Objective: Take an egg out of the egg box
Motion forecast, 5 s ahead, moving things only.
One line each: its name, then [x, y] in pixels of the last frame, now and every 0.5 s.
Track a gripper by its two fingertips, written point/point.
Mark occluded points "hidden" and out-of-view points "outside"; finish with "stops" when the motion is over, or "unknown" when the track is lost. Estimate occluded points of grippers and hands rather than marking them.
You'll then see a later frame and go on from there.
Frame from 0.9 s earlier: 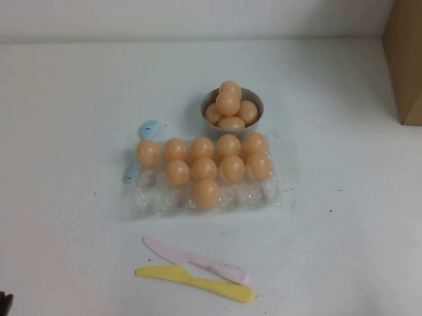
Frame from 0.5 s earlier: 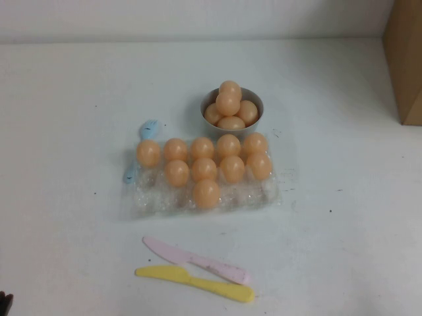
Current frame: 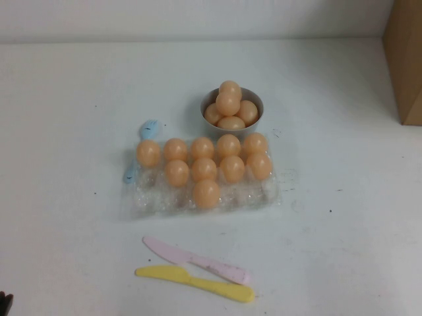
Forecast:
brown egg: [206, 194] [206, 194] [206, 194] [206, 194] [206, 194] [206, 194] [206, 194] [206, 194] [211, 182] [224, 144] [238, 106]
robot's right gripper: outside outside outside [398, 180]/[398, 180] [295, 176]/[301, 158] [213, 191]/[214, 166] [205, 198]/[206, 174] [203, 205]/[204, 181] [203, 203]/[204, 183] [204, 168]/[206, 147] [243, 84]/[256, 68]

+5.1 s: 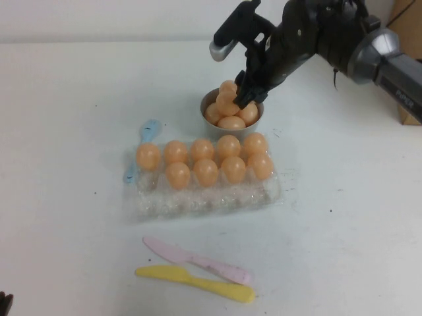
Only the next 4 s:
brown egg: [241, 96] [245, 102] [248, 108] stops
brown egg: [228, 103] [223, 107] [218, 110] stops
robot's right gripper: [243, 94]/[255, 79] [237, 100]/[250, 86] [233, 89]/[252, 71] [242, 31]/[243, 30] [359, 53]/[359, 53] outside outside outside outside

